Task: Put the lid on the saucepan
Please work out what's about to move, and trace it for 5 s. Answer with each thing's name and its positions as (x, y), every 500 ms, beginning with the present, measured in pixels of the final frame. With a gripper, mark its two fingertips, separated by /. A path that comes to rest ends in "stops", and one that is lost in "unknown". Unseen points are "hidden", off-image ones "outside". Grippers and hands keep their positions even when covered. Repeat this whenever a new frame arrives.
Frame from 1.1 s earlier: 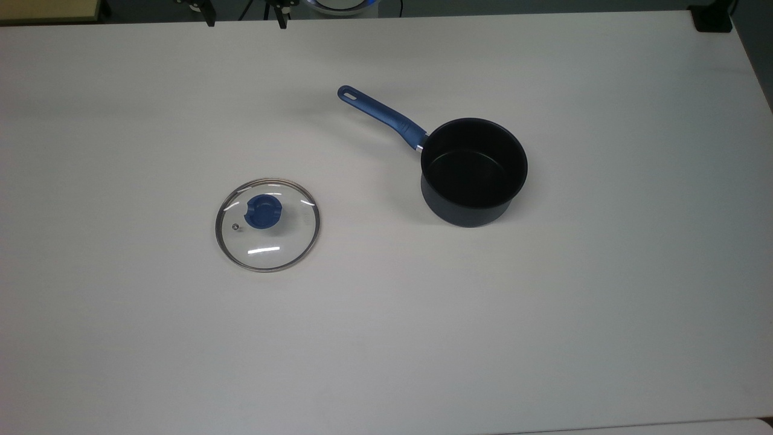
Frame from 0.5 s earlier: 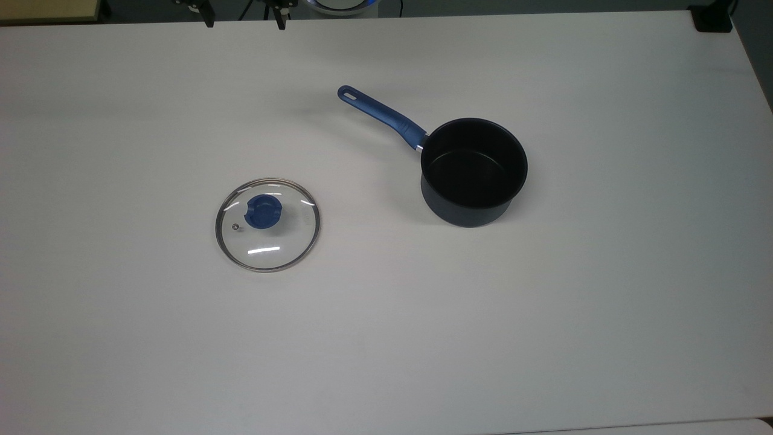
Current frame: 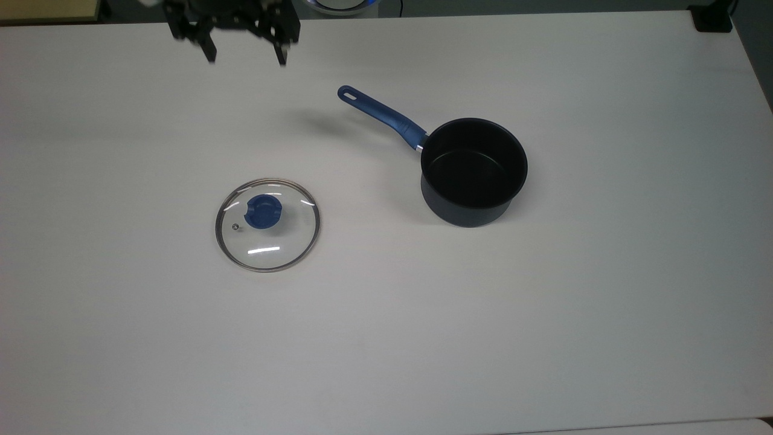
glass lid with blue knob: (267, 224) (267, 224) (267, 224) (267, 224) (267, 224) (267, 224) (263, 224) (259, 220) (242, 185) (266, 169) (376, 156)
gripper: (217, 55)/(281, 59) (225, 143)/(283, 148) (229, 187)/(282, 199) (226, 200)/(278, 212) (227, 201)/(279, 214) (230, 202)/(282, 215) (242, 207)/(275, 216) (242, 208)/(275, 217) (224, 170)/(259, 180) (219, 149)/(256, 160) (373, 133)/(412, 139)

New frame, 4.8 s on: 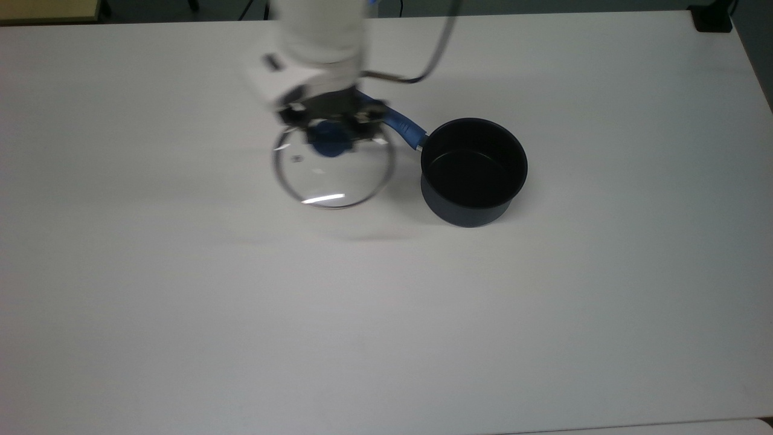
glass lid with blue knob: (333, 158) (436, 153) (496, 154) (488, 165) (486, 168) (485, 167) (477, 163) stops
gripper: (307, 138)/(346, 146) (420, 132)/(458, 139) (487, 138)/(522, 143) (476, 151)/(511, 158) (476, 152)/(510, 158) (475, 151)/(509, 157) (469, 147)/(504, 153) (462, 145)/(496, 151) (448, 136)/(504, 146) (345, 77)/(411, 86) (259, 45)/(326, 50)

